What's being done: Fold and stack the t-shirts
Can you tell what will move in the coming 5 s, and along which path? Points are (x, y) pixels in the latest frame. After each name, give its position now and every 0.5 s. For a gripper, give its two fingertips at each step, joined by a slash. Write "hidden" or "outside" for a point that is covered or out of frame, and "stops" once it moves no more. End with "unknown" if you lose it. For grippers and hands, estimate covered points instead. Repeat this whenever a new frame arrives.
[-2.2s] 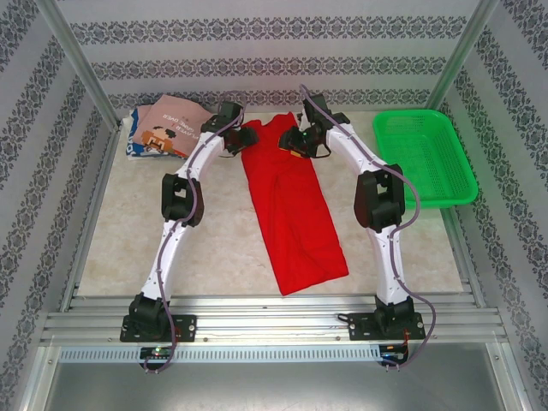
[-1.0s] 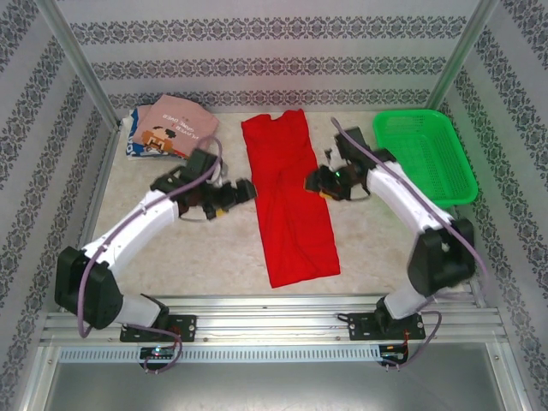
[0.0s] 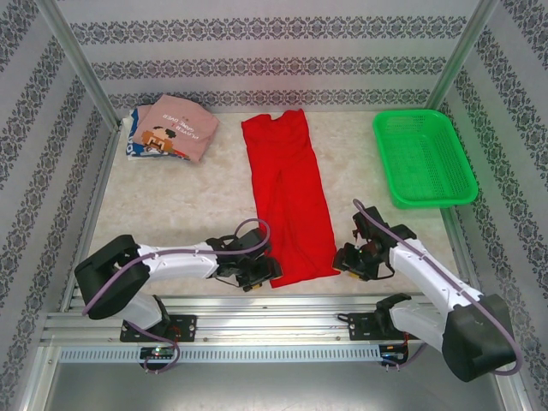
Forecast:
red t-shirt: (290, 199) (290, 199) (290, 199) (290, 198) (289, 198) (289, 201) (289, 202) (289, 203) (289, 203) (288, 194) (285, 179)
robot's left gripper: (262, 284)/(279, 277) (262, 286)/(273, 282) (265, 285)/(270, 283) (292, 273)/(293, 273) (270, 267)/(270, 267) (257, 264)/(258, 264) (262, 282)/(275, 278) (265, 288)/(276, 285) (275, 285)/(276, 285) (270, 268)/(270, 268) (258, 223)/(259, 223)
robot's right gripper: (337, 268)/(349, 274) (336, 269)/(349, 274) (334, 262)/(342, 266) (335, 263)/(335, 263) (335, 266)/(335, 266) (331, 257)/(331, 257) (332, 262)/(332, 262) (332, 264)/(332, 264) (333, 265)/(333, 265) (335, 260)/(335, 260) (329, 221)/(329, 221)

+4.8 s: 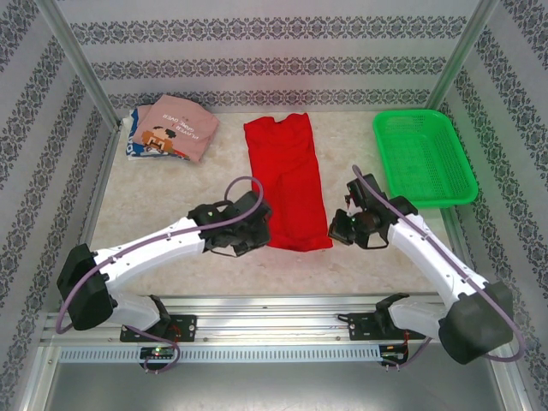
red t-shirt: (286, 183) (284, 174) (283, 172) (283, 169) (284, 168) (285, 167) stops
robot's left gripper: (264, 240)/(265, 240) (254, 205)/(255, 205) (252, 187)/(253, 186) (255, 175)/(255, 174) (256, 173)/(256, 172) (255, 170)/(255, 170) (255, 170)/(255, 169) (256, 143)/(264, 137) (238, 172)/(258, 161) (254, 223)/(273, 213) (257, 217)/(271, 207)
robot's right gripper: (331, 237)/(331, 237) (325, 199)/(325, 199) (319, 174)/(319, 174) (318, 165)/(318, 165) (316, 163)/(316, 163) (317, 162)/(317, 163) (314, 161)/(315, 162) (316, 130)/(322, 137) (328, 161)/(341, 172) (321, 192)/(334, 202) (321, 193)/(333, 202)

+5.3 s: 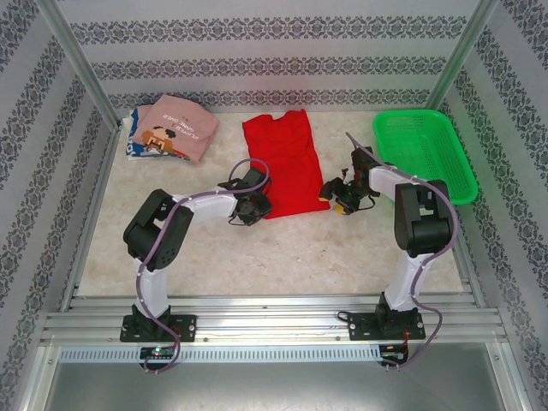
red t-shirt: (286, 164) (286, 163) (286, 163) (285, 181) (284, 192) (284, 192) (285, 190) (286, 189) (285, 187) (285, 183) (286, 180)
robot's left gripper: (262, 215)/(266, 212) (264, 209)/(265, 209) (264, 203)/(264, 203) (253, 212)/(253, 212) (244, 225)/(245, 225) (246, 197)/(247, 197) (249, 185)/(249, 184) (248, 176)/(248, 176) (248, 168)/(249, 167) (249, 162)/(250, 161) (253, 155)/(254, 154)
robot's right gripper: (321, 199)/(333, 209) (319, 200)/(330, 208) (324, 201)/(324, 201) (325, 218)/(325, 218) (324, 232)/(324, 232) (324, 199)/(324, 199) (326, 180)/(326, 180) (324, 171)/(324, 171) (321, 162)/(321, 163) stops

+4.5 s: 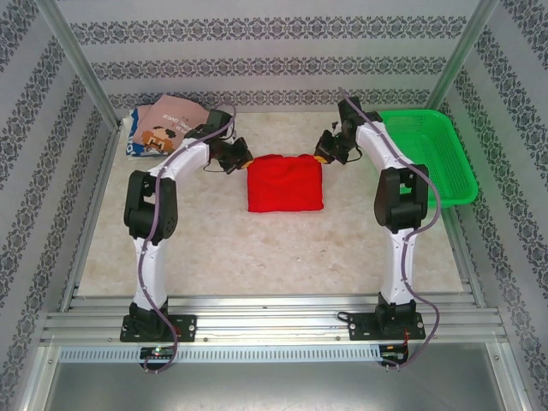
red t-shirt: (285, 183) (286, 180) (286, 176) (287, 174) (287, 173) (287, 173) (287, 173) (290, 172) (271, 156) (234, 141) (210, 130)
robot's left gripper: (249, 162)/(250, 161) (253, 155)/(254, 154) (256, 150)/(257, 149) (236, 120)/(254, 102) (227, 170)/(248, 157) (245, 183)/(266, 172) (250, 180)/(269, 174) (268, 178)/(270, 178) (253, 145)/(256, 146) (214, 131)/(217, 131) (198, 112)/(200, 113)
robot's right gripper: (318, 158)/(318, 158) (321, 160)/(321, 160) (323, 158)/(324, 158) (331, 133)/(341, 143) (324, 158)/(339, 171) (320, 172)/(335, 183) (318, 179)/(332, 189) (317, 182)/(330, 192) (317, 186)/(329, 197) (317, 186)/(329, 196) (313, 178)/(325, 187)

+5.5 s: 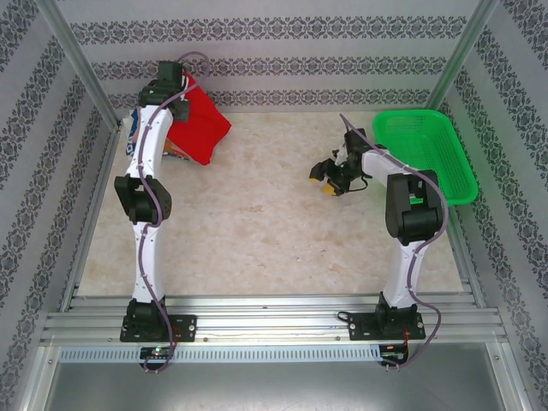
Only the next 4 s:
red t-shirt: (193, 121) (179, 122) (170, 126) stops
robot's left gripper: (170, 111)/(173, 112) (143, 112)/(145, 113) (120, 128)/(148, 124) (95, 91)/(127, 83) (121, 153)/(152, 141) (139, 224)/(169, 215) (157, 202)/(186, 200) (157, 192)/(186, 189) (157, 192)/(186, 189)
robot's right gripper: (311, 180)/(323, 190) (307, 182)/(318, 191) (298, 183)/(310, 191) (294, 175)/(308, 183) (337, 175)/(365, 181) (372, 215)/(403, 223) (365, 201)/(395, 206) (360, 187)/(390, 190) (358, 186)/(388, 188)

